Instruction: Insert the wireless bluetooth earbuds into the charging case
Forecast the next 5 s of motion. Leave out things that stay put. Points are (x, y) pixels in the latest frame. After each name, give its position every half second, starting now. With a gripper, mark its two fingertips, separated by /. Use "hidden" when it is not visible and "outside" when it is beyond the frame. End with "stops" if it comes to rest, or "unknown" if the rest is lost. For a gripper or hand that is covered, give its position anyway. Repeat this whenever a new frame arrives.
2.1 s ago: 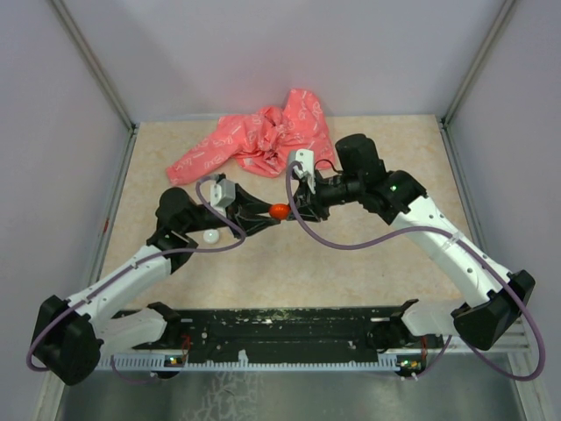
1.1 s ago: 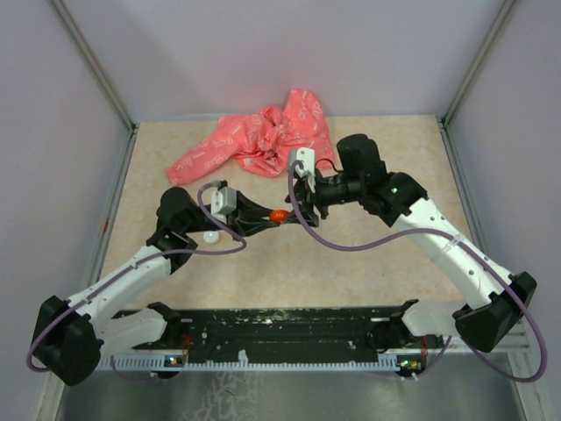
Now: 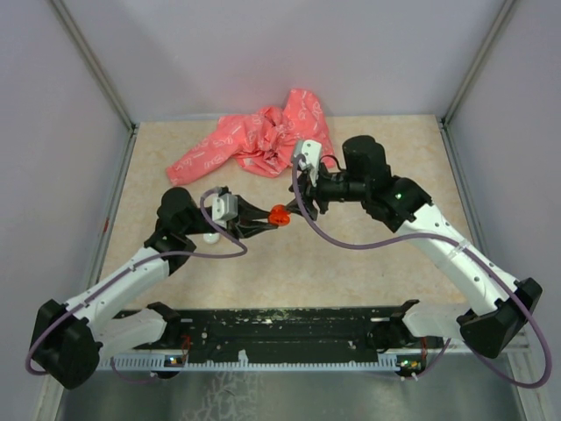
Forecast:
orange charging case: (279, 216) (272, 201) (258, 188) (241, 179) (235, 176) (232, 175) (232, 175) (236, 177) (246, 183) (255, 189) (258, 194)
robot's left gripper: (278, 219)/(278, 224) (270, 205)/(272, 210) (255, 193)/(258, 197) (238, 183)/(242, 186) (233, 181)/(237, 184) (232, 181)/(236, 183) (232, 181)/(236, 183) (235, 182)/(238, 184) (243, 182)/(246, 186) (254, 192)/(256, 197) (258, 199)/(260, 204)
robot's right gripper: (284, 207)/(289, 190) (297, 187)/(315, 170) (303, 196)/(319, 186) (283, 215)/(292, 207) (271, 216)/(278, 209) (271, 218)/(276, 213) (273, 217)/(276, 213) (286, 219)/(288, 216) (292, 186)/(295, 183) (282, 182)/(284, 178) (266, 192)/(268, 187)

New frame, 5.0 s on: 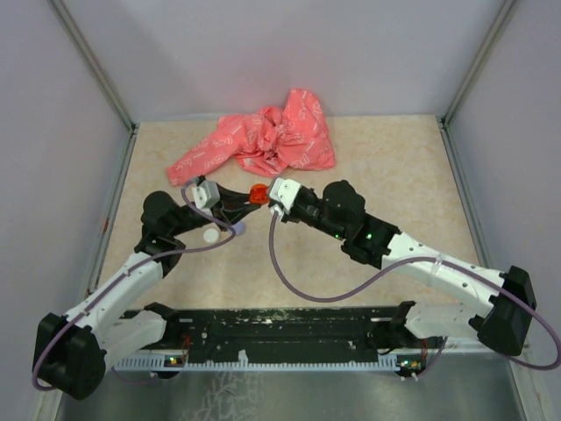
robot's right gripper: (266, 192)/(268, 187) (262, 191)/(264, 186) (261, 193)/(264, 188) (261, 194)/(263, 189) (258, 199)/(260, 195) (259, 200)/(262, 194) (265, 203)/(274, 187) (261, 208)/(275, 186) (267, 197)/(284, 178) (274, 191)/(293, 173) (304, 189)/(322, 179)

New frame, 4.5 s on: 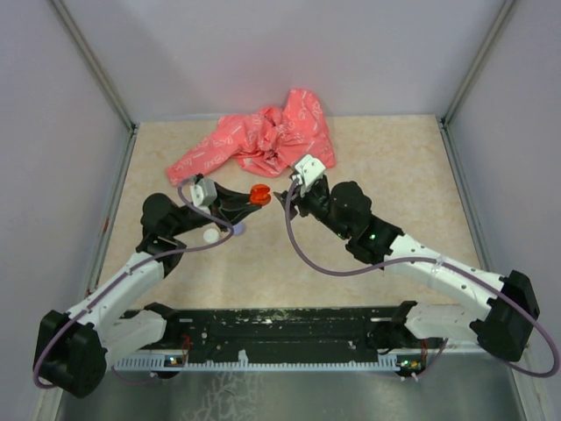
orange charging case: (260, 195) (256, 190) (254, 188) (254, 189) (254, 189) (254, 189) (255, 189) (253, 188) stops
robot's left gripper: (258, 198)/(260, 203) (254, 193)/(256, 197) (252, 192)/(255, 196) (252, 193)/(255, 197) (253, 193)/(255, 198) (253, 193)/(255, 198) (253, 194)/(256, 198) (252, 191)/(254, 196) stops
robot's right gripper: (275, 190)/(294, 173) (304, 190)/(322, 180) (303, 192)/(314, 187) (302, 196)/(310, 193) (298, 204)/(303, 200) (292, 215)/(296, 210) (292, 221)/(296, 216) (295, 219)/(301, 213) (295, 210)/(301, 204) (295, 218)/(301, 210) (296, 219)/(300, 213)

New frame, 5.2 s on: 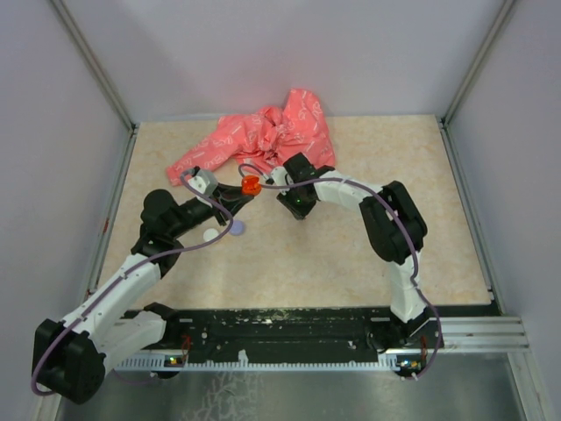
orange charging case: (251, 185) (252, 186) (251, 185) (251, 186) (251, 186) (251, 187) (251, 188) (251, 188) (251, 188) (253, 191) (256, 197)
orange earbud: hidden hidden hidden (285, 176) (265, 181) (250, 188) (249, 188) (248, 189) hidden hidden hidden
robot's left gripper: (249, 190)/(252, 194) (250, 190)/(252, 194) (249, 189)/(252, 194) (249, 190)/(252, 195) (249, 190)/(252, 195) (250, 191)/(252, 196) (250, 192)/(252, 196) (250, 192)/(253, 197) (250, 192)/(252, 197) (252, 195)/(254, 200) (256, 203)/(257, 209)
robot's right gripper: (296, 218)/(299, 214) (298, 215)/(301, 213) (297, 179)/(301, 176) (282, 177)/(286, 174) (262, 181)/(265, 177) (247, 191)/(249, 187) (245, 189)/(248, 185) (244, 191)/(247, 186) (242, 196)/(250, 183) (252, 181)/(264, 161) (252, 200)/(258, 182)

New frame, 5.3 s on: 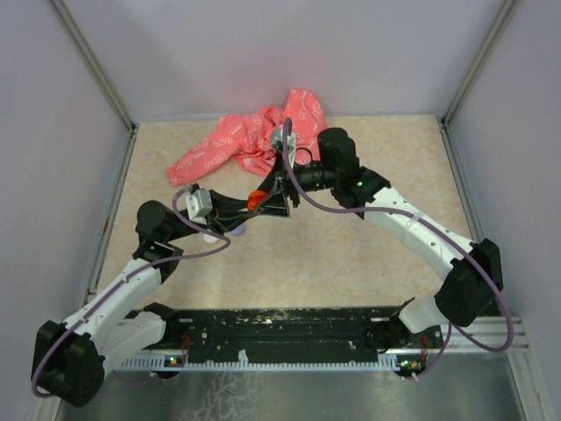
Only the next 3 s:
orange charging case: (257, 200) (258, 202) (258, 197) (245, 224) (235, 246) stops
robot's left gripper: (256, 204)/(258, 209) (256, 202)/(258, 207) (257, 197)/(260, 199) (246, 231)/(249, 230) (230, 250)/(237, 247) (211, 241)/(232, 231) (167, 220)/(192, 217)
robot's right gripper: (253, 211)/(254, 195) (259, 212)/(259, 192) (286, 214)/(296, 196) (307, 236)/(320, 220) (315, 239)/(329, 225) (329, 238)/(348, 225) (368, 225)/(401, 218)

